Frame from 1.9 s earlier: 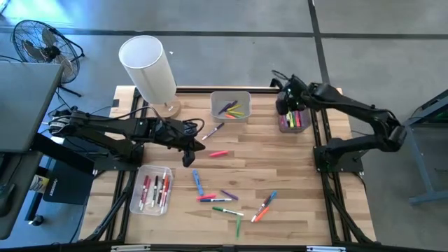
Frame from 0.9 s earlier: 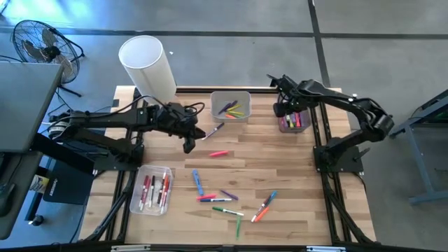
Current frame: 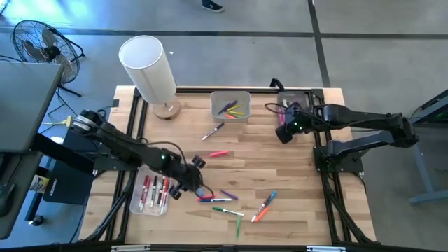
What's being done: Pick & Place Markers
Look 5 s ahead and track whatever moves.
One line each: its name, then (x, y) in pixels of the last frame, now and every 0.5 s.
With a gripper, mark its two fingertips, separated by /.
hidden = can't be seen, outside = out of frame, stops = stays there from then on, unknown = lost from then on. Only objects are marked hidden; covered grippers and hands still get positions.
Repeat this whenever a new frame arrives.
blue highlighter: (198, 183) hidden hidden (230, 133) (241, 126) (249, 123) (251, 123) (251, 124) (251, 124) (269, 113) (285, 114)
robot's left gripper: (201, 180)/(197, 185) (199, 181)/(195, 185) (198, 180)/(197, 182) (216, 148)/(215, 150) (245, 122)/(245, 124) (252, 120)/(252, 123) (253, 123)/(253, 126) (253, 124)/(253, 126) (253, 122)/(253, 128) (230, 111)/(231, 119) (216, 117)/(218, 124)
robot's right gripper: (283, 126)/(286, 124) (282, 130)/(284, 129) (282, 129)/(283, 128) (281, 131)/(282, 130) (269, 139)/(270, 137) (256, 129)/(259, 125) (253, 122)/(256, 116) (244, 121)/(245, 119) (245, 120)/(245, 118) (261, 106)/(263, 105) (283, 103)/(285, 103)

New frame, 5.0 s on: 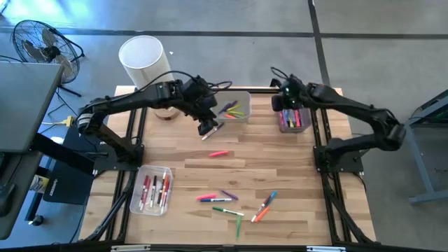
short pink marker: (206, 197) (206, 197) (206, 197) (206, 197) (206, 197) hidden hidden hidden hidden (202, 177) hidden
white marker with green cap: (228, 211) (228, 211) (228, 211) (228, 211) (228, 211) (228, 211) (230, 216) stops
robot's left gripper: (216, 117)/(218, 124) (214, 125)/(216, 132) (216, 130)/(217, 138) (219, 148)/(221, 157) (210, 181)/(212, 190) (206, 190)/(208, 199) (210, 189)/(211, 197) (212, 188)/(213, 196) (209, 189)/(209, 190) (214, 162)/(214, 163) (225, 129)/(225, 130)
robot's right gripper: (283, 103)/(285, 103) (283, 108)/(286, 108) (280, 109)/(285, 107) (288, 107)/(293, 105) (281, 134)/(285, 131) (279, 148)/(281, 145) (279, 149)/(281, 146) (278, 149)/(281, 146) (278, 149)/(280, 145) (275, 150)/(277, 147) (264, 151)/(267, 148)

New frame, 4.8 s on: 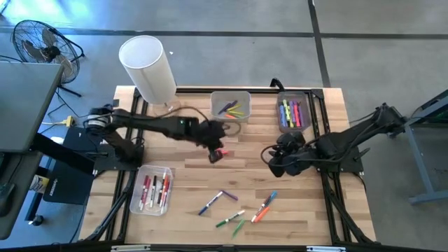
white marker with green cap: (230, 218) (231, 220) (231, 220) (231, 220) (231, 220) (231, 220) (231, 220) hidden (231, 220) (230, 213) (229, 204)
robot's left gripper: (222, 144)/(222, 145) (229, 112)/(229, 113) (234, 106)/(235, 107) (231, 105)/(233, 110) (232, 142)/(232, 142) (212, 182)/(212, 182) (200, 195)/(200, 195) (193, 204)/(193, 204) (190, 207)/(190, 207) stops
robot's right gripper: (270, 153)/(272, 149) (258, 143)/(262, 141) (255, 137)/(258, 135) (255, 138)/(259, 136) (259, 153)/(262, 150) (265, 171)/(265, 171) (247, 197)/(247, 197) (233, 217)/(233, 215) (234, 223)/(233, 217) (238, 217)/(237, 216) (234, 208)/(234, 207)

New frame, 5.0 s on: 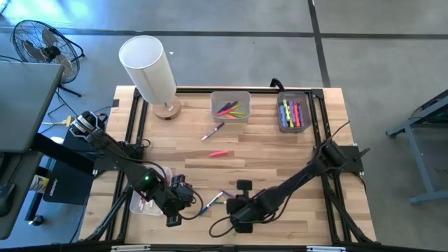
white marker with green cap: (229, 204) (247, 181) (254, 166) (250, 158) (244, 150) (242, 146) (236, 147) (214, 151) hidden hidden hidden
robot's left gripper: (190, 206)/(190, 206) (205, 194)/(205, 195) (234, 168)/(235, 175) (242, 135)/(244, 145) (241, 134)/(244, 144) (243, 137)/(245, 143) (244, 141)/(245, 142) (224, 145)/(225, 147) (165, 177)/(166, 177) (156, 189)/(158, 190) (155, 190)/(159, 192)
robot's right gripper: (234, 206)/(234, 205) (252, 183)/(253, 181) (255, 174)/(256, 173) (248, 153)/(248, 152) (244, 154)/(244, 153) (243, 152)/(243, 151) (243, 153)/(243, 152) (244, 154)/(244, 149) stops

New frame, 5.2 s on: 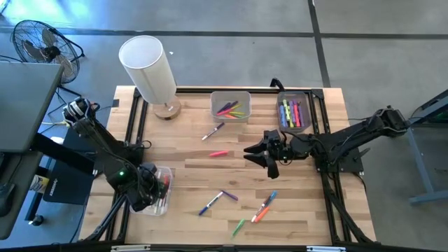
robot's left gripper: (155, 189)/(160, 191) (157, 182)/(158, 183) (178, 187)/(178, 187) (195, 174)/(195, 174) (188, 156)/(188, 156) (177, 159)/(177, 159) (174, 159)/(174, 159) (174, 159)/(174, 159) (177, 157)/(177, 157) (184, 152)/(184, 152) (190, 133)/(190, 133)
robot's right gripper: (244, 157)/(244, 152) (244, 158)/(244, 152) (244, 157)/(244, 152) (246, 159)/(246, 159) (235, 169)/(235, 169) (230, 197)/(231, 195) (231, 200)/(235, 194) (235, 195)/(237, 192) (238, 190)/(239, 189) (244, 162)/(245, 161) (236, 112)/(236, 110)

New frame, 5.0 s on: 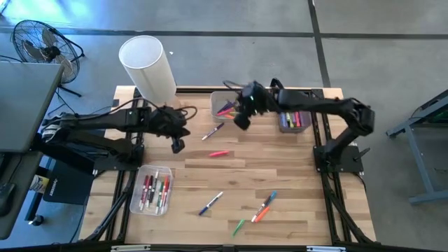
robot's left gripper: (190, 133)/(190, 133) (193, 133)/(193, 133) (193, 134)/(195, 137) (198, 131)/(201, 135) (208, 134)/(211, 138) (211, 141)/(213, 145) (213, 148)/(213, 148) (219, 140)/(221, 143) (204, 133)/(209, 138) (204, 139)/(206, 141) (204, 152)/(204, 153)
robot's right gripper: (236, 112)/(236, 110) (231, 108)/(232, 106) (235, 110)/(238, 105) (252, 122)/(256, 118) (258, 139)/(261, 137) (257, 145)/(261, 142) (258, 151)/(261, 147) (258, 147)/(261, 142) (258, 143)/(261, 139) (255, 140)/(259, 136) (255, 141)/(258, 137)

